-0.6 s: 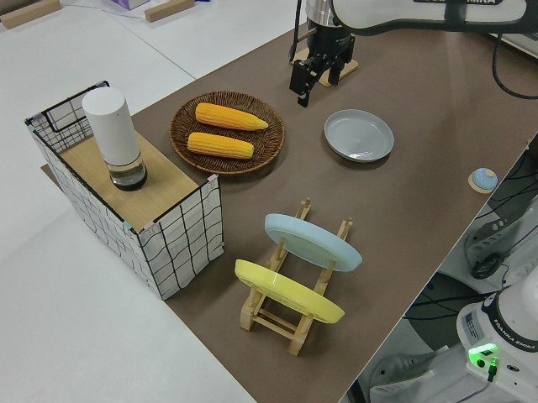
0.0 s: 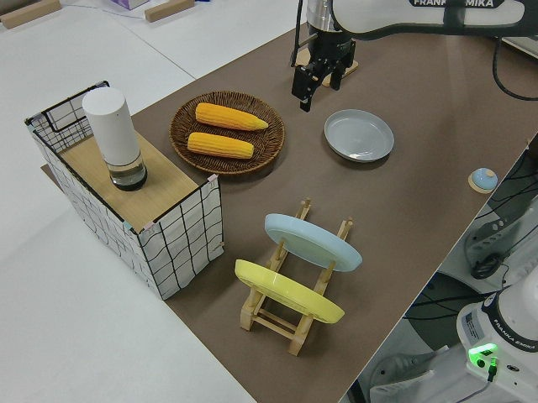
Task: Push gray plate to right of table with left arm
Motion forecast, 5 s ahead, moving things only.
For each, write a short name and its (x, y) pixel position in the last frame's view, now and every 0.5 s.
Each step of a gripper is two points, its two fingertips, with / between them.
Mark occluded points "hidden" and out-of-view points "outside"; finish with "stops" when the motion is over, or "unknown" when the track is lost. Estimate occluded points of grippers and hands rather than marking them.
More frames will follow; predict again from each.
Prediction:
gray plate: (359, 135) (359, 135) (359, 135) (359, 135) (359, 135) (359, 135) (359, 135) (362, 135) (366, 134) (381, 126) (395, 118)
robot gripper: (306, 110)/(335, 88) (311, 115)/(340, 94) (317, 121)/(344, 99) (322, 127)/(348, 105) (329, 142)/(353, 120) (335, 157)/(357, 135) (339, 168)/(359, 148) (344, 163)/(355, 151) (351, 157)/(354, 152) (367, 148)/(370, 144) (382, 139)/(386, 135)

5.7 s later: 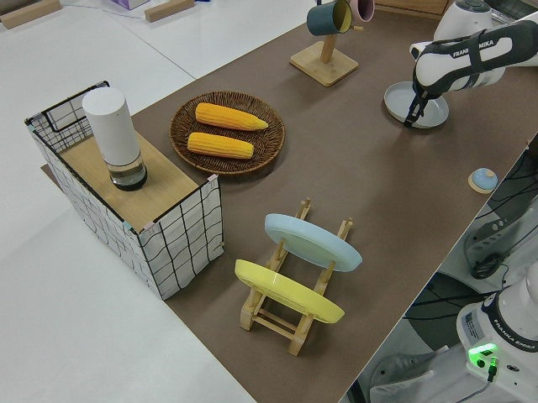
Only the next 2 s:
gray plate: (416, 105) (434, 93) (438, 90) stops
robot gripper: (407, 126)/(410, 122) (427, 114)/(431, 110) (415, 97)/(422, 89) (394, 78)/(405, 65) (373, 59)/(389, 41)

